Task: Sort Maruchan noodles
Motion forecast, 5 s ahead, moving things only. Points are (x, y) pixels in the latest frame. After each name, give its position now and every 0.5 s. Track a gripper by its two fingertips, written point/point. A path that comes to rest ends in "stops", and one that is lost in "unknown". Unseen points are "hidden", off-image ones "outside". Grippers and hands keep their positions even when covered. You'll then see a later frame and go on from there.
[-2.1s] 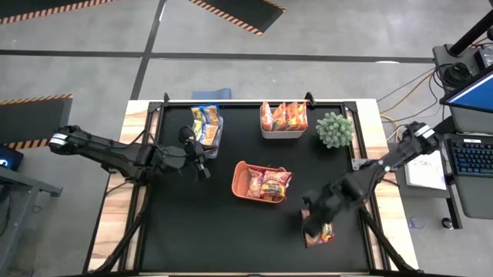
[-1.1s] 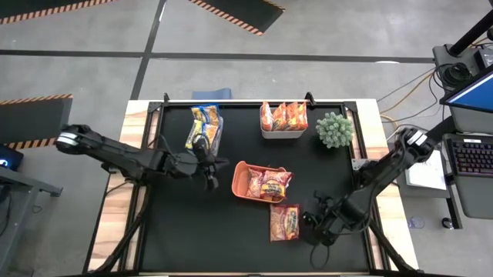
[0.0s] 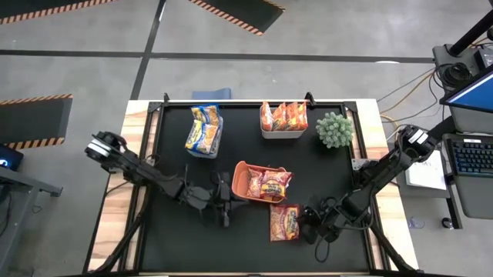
left gripper: (249, 203)/(249, 201) (254, 212)/(254, 209) (260, 219)/(260, 216) (266, 223)/(266, 220) (272, 226)/(272, 223) (273, 234)/(273, 231) (269, 245)/(269, 242) (265, 238)/(265, 235) (263, 232)/(262, 229) stops
right gripper: (295, 220)/(296, 218) (294, 225)/(294, 223) (292, 228)/(292, 226) (292, 226)/(292, 224) (291, 224)/(291, 222) (290, 222)/(290, 220) (289, 221)/(289, 218) (289, 221)/(291, 212) (289, 219)/(293, 207) (287, 218)/(292, 205) (284, 221)/(290, 207)

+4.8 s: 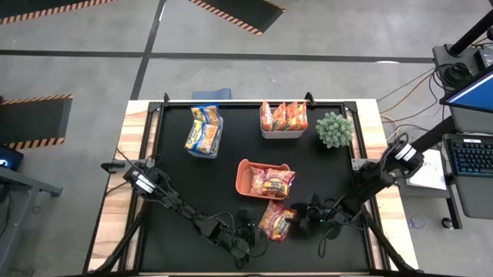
red-orange Maruchan noodle packet: (277, 221) (277, 221) (277, 221) (277, 221) (276, 221) (276, 222) (276, 224) (274, 226) (268, 227) (263, 227) (258, 178)
left gripper: (263, 230)/(263, 228) (263, 230)/(263, 228) (263, 230)/(263, 228) (263, 230)/(263, 228) (263, 230)/(263, 228) (263, 230)/(263, 228) (263, 231)/(262, 228) (259, 233)/(259, 230) (253, 235)/(252, 233) (246, 238)/(246, 235) (245, 226)/(244, 224)
right gripper: (285, 220)/(291, 206) (282, 223)/(288, 208) (280, 225)/(287, 210) (280, 225)/(286, 212) (280, 223)/(284, 216) (280, 221)/(282, 219) (281, 221)/(282, 220) (280, 224)/(281, 222) (276, 225)/(277, 223) (272, 227)/(273, 225) (264, 183)/(267, 182)

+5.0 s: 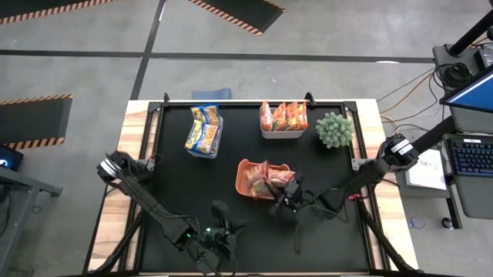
left gripper: (245, 226)/(244, 224) (241, 198)/(240, 195) (237, 188)/(236, 186) (236, 186)/(235, 183) (238, 187)/(237, 184) (240, 189)/(240, 186) (237, 190)/(237, 187) (223, 180)/(223, 177) (204, 163)/(204, 160) (197, 154)/(196, 151) (193, 148)/(192, 146)
right gripper: (264, 183)/(267, 182) (263, 175)/(265, 174) (254, 181)/(263, 174) (252, 187)/(264, 178) (254, 192)/(266, 184) (256, 198)/(269, 189) (273, 197)/(281, 188) (290, 185)/(293, 178) (295, 171)/(297, 167) (300, 161)/(301, 157) (310, 153)/(311, 150)

